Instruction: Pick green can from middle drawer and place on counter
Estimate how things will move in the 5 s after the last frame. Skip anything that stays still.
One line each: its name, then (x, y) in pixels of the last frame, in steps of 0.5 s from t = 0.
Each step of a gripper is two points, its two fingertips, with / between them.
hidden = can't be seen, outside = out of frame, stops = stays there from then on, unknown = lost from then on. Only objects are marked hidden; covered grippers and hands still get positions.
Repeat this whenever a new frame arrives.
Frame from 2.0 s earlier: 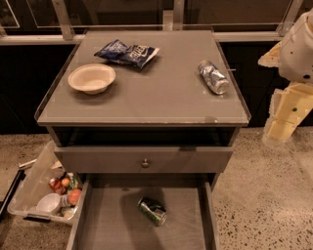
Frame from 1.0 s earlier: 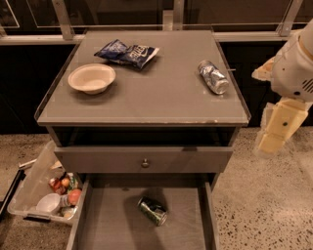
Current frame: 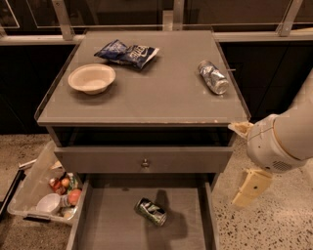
robot gripper: (228, 126)/(235, 206) (213, 139)/(216, 218) (204, 150)/(203, 226) (197, 160)/(194, 230) (190, 170)/(184, 235) (181, 176)/(174, 237) (174, 181)/(165, 238) (171, 185)/(160, 239) (169, 187)/(154, 237) (167, 188)/(149, 234) (165, 191)/(145, 236)

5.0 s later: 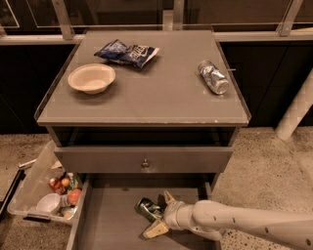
green can: (152, 211) (152, 211) (152, 211) (152, 211) (156, 204) (165, 193) (172, 181) (176, 172) (178, 162) (181, 154) (186, 132)
robot gripper: (165, 191)/(145, 236) (162, 195)/(143, 232) (159, 198)/(144, 227) (157, 201)/(147, 222) (160, 195)/(152, 213) (168, 182)/(162, 203) (175, 170)/(171, 194) (176, 159)/(174, 185) (178, 148)/(176, 176) (181, 140)/(179, 169) (186, 117)/(185, 148)

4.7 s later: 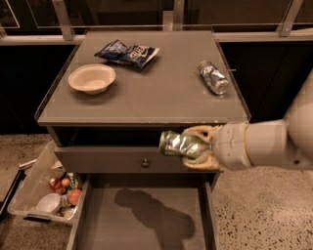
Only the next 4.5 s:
green can: (184, 145) (187, 126) (185, 108) (182, 85) (177, 75) (172, 74) (167, 80) (167, 82) stops
robot gripper: (184, 131)/(183, 161) (186, 110)/(185, 142) (185, 93)/(184, 125) (183, 70)/(181, 101) (179, 61)/(176, 89) (174, 62)/(170, 86) (168, 68)/(164, 90) (169, 71)/(165, 93) (168, 72)/(165, 95) (168, 73)/(165, 96)

